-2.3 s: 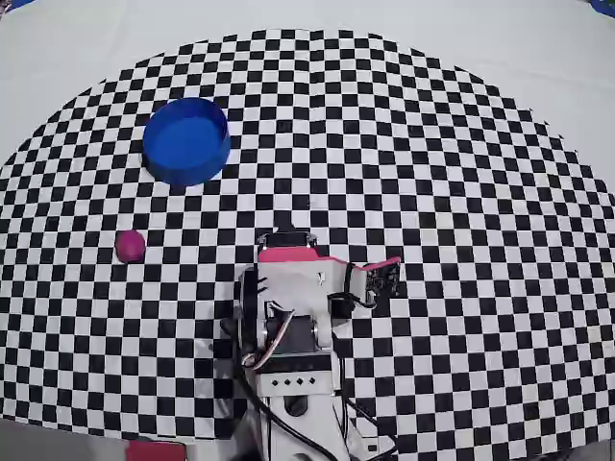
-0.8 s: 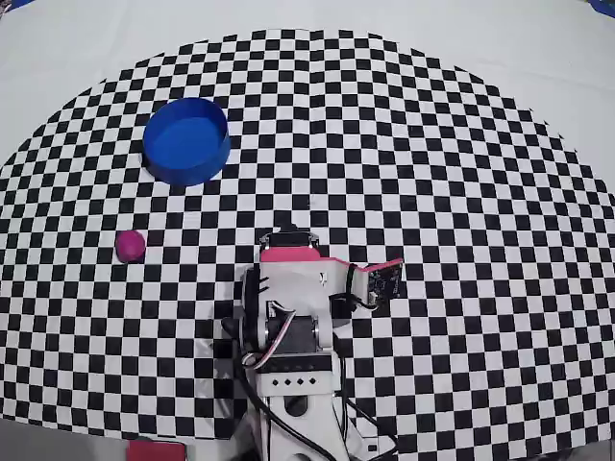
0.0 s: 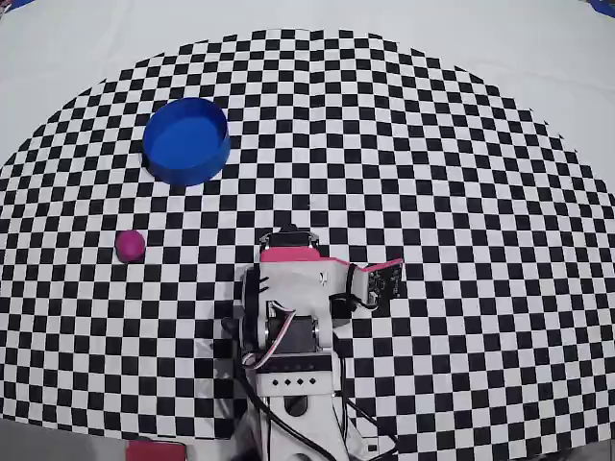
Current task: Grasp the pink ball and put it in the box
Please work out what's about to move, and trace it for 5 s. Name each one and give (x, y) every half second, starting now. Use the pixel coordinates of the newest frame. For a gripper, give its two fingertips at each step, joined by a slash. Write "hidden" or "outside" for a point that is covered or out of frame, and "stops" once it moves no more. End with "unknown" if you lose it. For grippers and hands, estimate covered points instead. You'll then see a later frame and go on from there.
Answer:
gripper: (297, 206)/(297, 206) (297, 206)/(297, 206) (297, 206)/(297, 206) (297, 206)/(297, 206) (298, 206)/(298, 206) (297, 206)/(297, 206) (297, 204)/(297, 204) (295, 142)/(291, 119) (306, 131)/(267, 113) (315, 125)/(265, 125) (306, 122)/(257, 124)

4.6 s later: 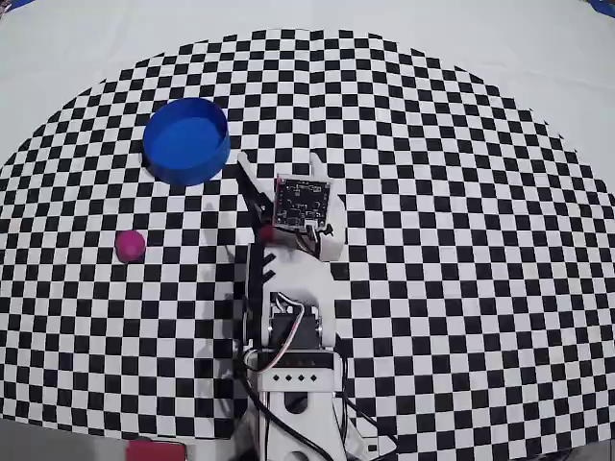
gripper: (314, 125)/(265, 125) (299, 121)/(249, 124) (255, 125)/(206, 135) (199, 141)/(153, 160) (163, 159)/(120, 184) (146, 172)/(106, 200) (145, 179)/(106, 207) (144, 189)/(107, 217) (147, 195)/(111, 221) (152, 208)/(118, 235) (152, 209)/(119, 235)

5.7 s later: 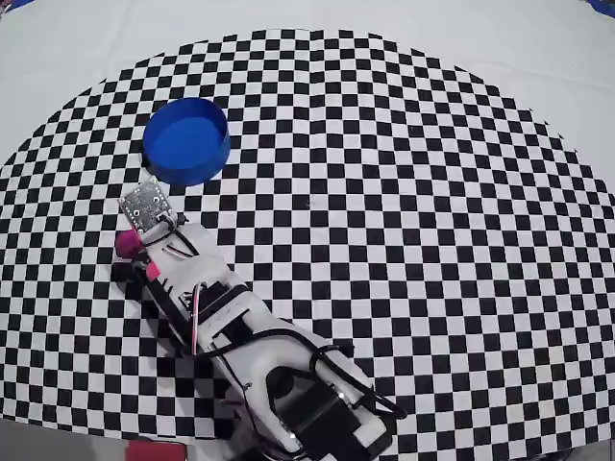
gripper: (146, 203)/(114, 228) (146, 204)/(114, 229) (142, 199)/(111, 223) (141, 197)/(109, 221) (140, 202)/(110, 226) (136, 200)/(106, 224) (134, 197)/(104, 221) (134, 200)/(104, 224) stops

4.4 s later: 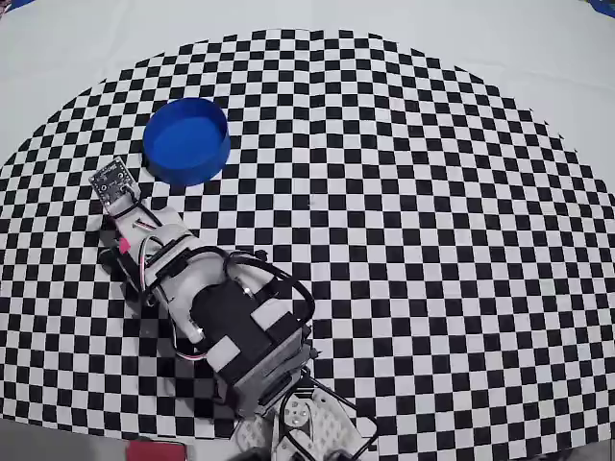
gripper: (130, 201)/(101, 225) (129, 200)/(101, 224) (130, 202)/(102, 226) (130, 202)/(102, 226) (130, 202)/(102, 226) (131, 204)/(103, 228) (133, 207)/(105, 231) (134, 207)/(122, 217) (129, 199)/(117, 209) (121, 186)/(108, 196) (118, 177)/(105, 188)

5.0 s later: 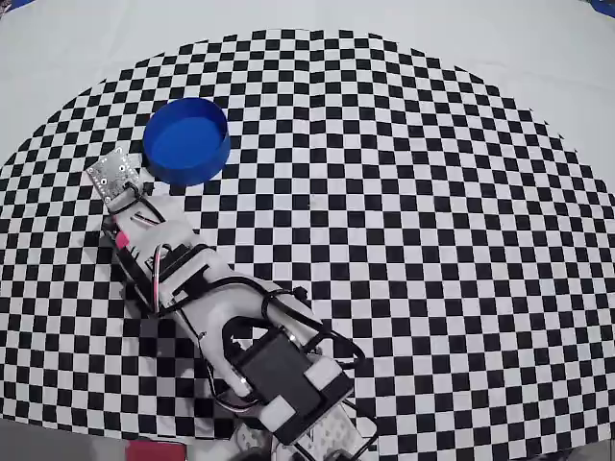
gripper: (118, 177)/(105, 188) (119, 171)/(105, 183) (133, 160)/(118, 170) (155, 138)/(139, 147) (182, 122)/(165, 129) (200, 115)/(182, 122) (206, 110)/(189, 116) (203, 102)/(187, 108) (201, 97)/(185, 103) (196, 94)/(181, 100) (189, 91)/(173, 97)

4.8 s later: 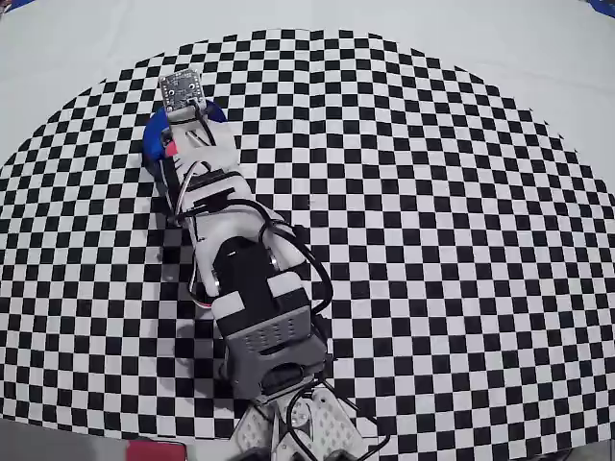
gripper: (192, 92)/(176, 98) (189, 87)/(174, 93) (190, 91)/(175, 97) (188, 83)/(173, 89) (188, 83)/(173, 89) (188, 83)/(173, 89) (188, 83)/(151, 98) (183, 66)/(140, 74) (225, 21)/(224, 19) (292, 105)/(292, 105) (301, 182)/(301, 182)

